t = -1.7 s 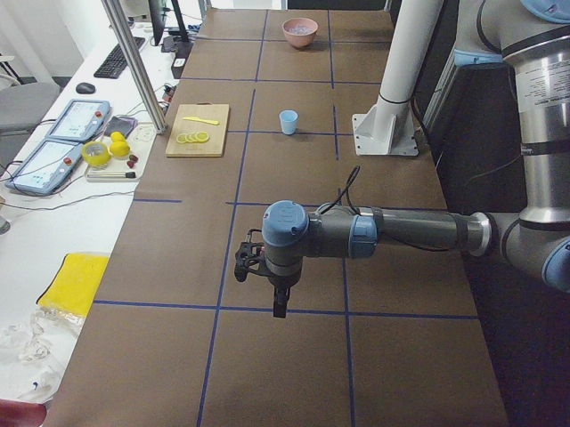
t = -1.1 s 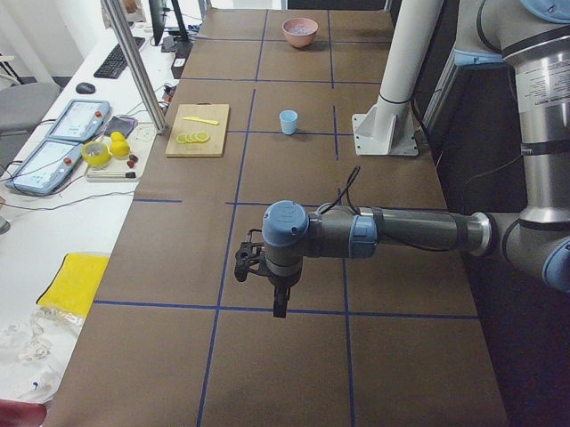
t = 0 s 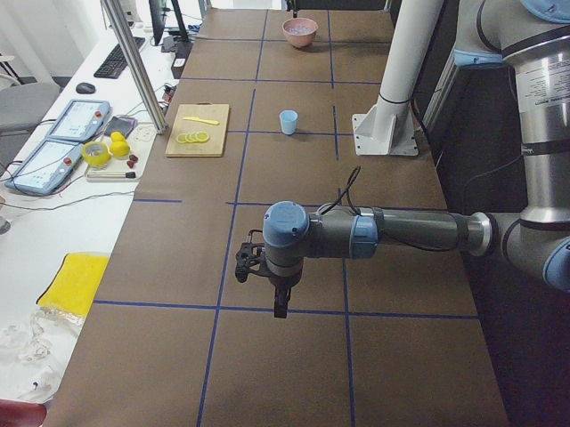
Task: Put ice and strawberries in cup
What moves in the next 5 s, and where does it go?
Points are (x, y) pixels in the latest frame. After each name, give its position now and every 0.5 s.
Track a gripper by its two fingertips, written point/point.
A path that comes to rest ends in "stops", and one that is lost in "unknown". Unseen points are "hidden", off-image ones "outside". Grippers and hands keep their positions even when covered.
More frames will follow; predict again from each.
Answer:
clear ice cube: (296, 32) (296, 32) (296, 32) (296, 32) (296, 32) (294, 31) (292, 30) (289, 26) (281, 22) (277, 32) (279, 58)
robot's right gripper: (295, 19)/(289, 12) (297, 24)/(290, 18) (295, 29)/(289, 22) (294, 33)/(289, 27) (297, 34)/(292, 28) (297, 34)/(293, 29) (293, 33)/(292, 31) (290, 26)/(288, 24) (281, 16)/(280, 14) (274, 31)/(274, 29) (277, 58)/(277, 57)

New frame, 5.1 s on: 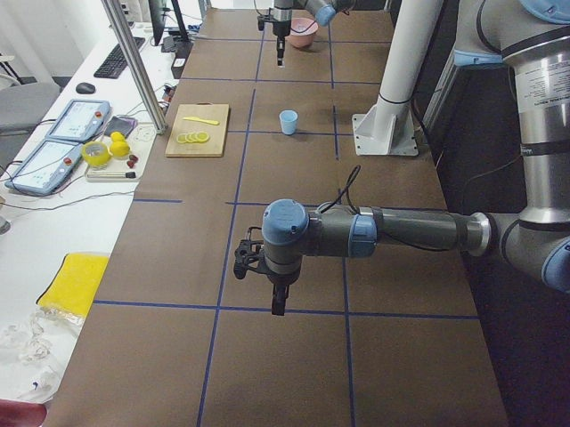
clear ice cube: (280, 65) (282, 83) (284, 102) hidden hidden hidden hidden hidden hidden hidden hidden
robot's right gripper: (280, 65)/(280, 63) (286, 89)/(286, 86) (285, 104)/(286, 101) (288, 111)/(289, 108) (288, 112)/(289, 105) (281, 107)/(282, 95) (269, 79)/(268, 69) (274, 46)/(268, 37) (285, 21)/(276, 14) (297, 19)/(290, 12) (300, 22)/(293, 15)

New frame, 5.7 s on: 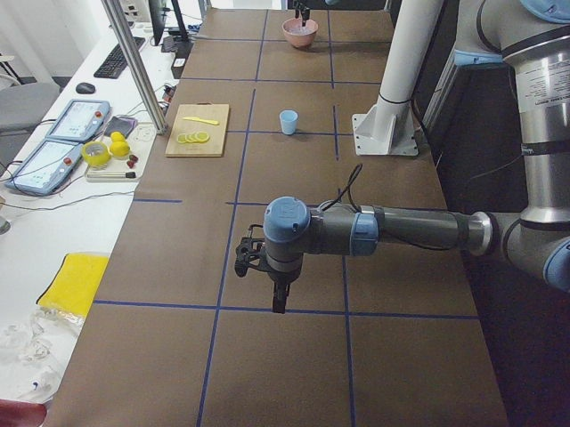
robot's right gripper: (303, 27)/(297, 20) (303, 32)/(298, 25) (304, 33)/(299, 27) (306, 34)/(300, 27) (306, 34)/(301, 28) (306, 34)/(301, 28) (304, 32)/(302, 30) (301, 28)/(299, 26) (288, 22)/(288, 20) (278, 39)/(278, 38) (280, 64)/(280, 62)

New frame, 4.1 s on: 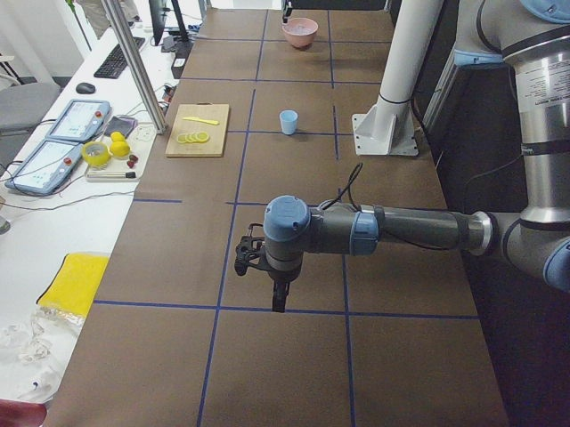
robot's right gripper: (285, 24)/(284, 22) (277, 46)/(277, 44) (283, 70)/(283, 68) (287, 91)/(287, 88) (290, 109)/(291, 105) (291, 115)/(291, 111) (290, 117)/(291, 105) (282, 105)/(282, 92) (277, 72)/(274, 61) (278, 38)/(272, 29) (288, 24)/(281, 18)

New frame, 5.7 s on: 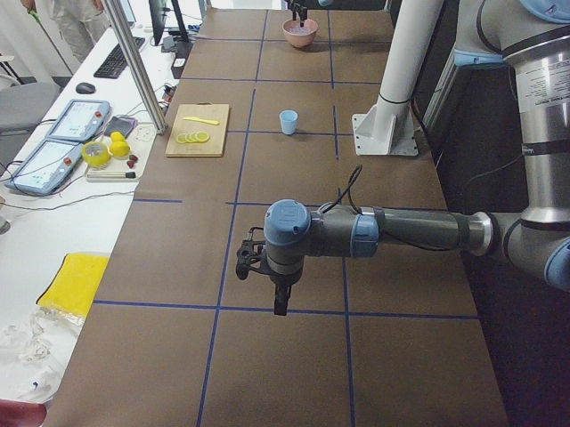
robot's right gripper: (302, 28)/(295, 22) (304, 29)/(297, 22) (304, 28)/(298, 22) (303, 28)/(298, 23) (302, 28)/(298, 24) (301, 27)/(300, 26) (298, 23)/(296, 22) (288, 9)/(287, 7) (275, 14)/(275, 12) (277, 53)/(277, 51) (282, 96)/(282, 93)

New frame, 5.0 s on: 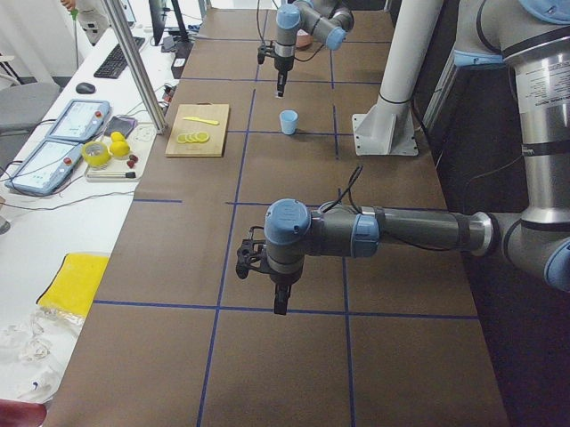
robot's left gripper: (282, 308)/(287, 276) (282, 310)/(287, 277) (283, 310)/(288, 278) (283, 310)/(288, 277) (281, 309)/(286, 276) (271, 301)/(278, 269) (254, 292)/(265, 261) (248, 286)/(260, 256) (251, 278)/(262, 249) (259, 259)/(267, 232) (272, 251)/(278, 227)
robot's right gripper: (281, 95)/(282, 92) (291, 111)/(291, 108) (292, 112)/(292, 108) (291, 113)/(293, 101) (277, 95)/(279, 83) (260, 58)/(258, 48) (260, 20)/(255, 11) (283, 1)/outside outside stops

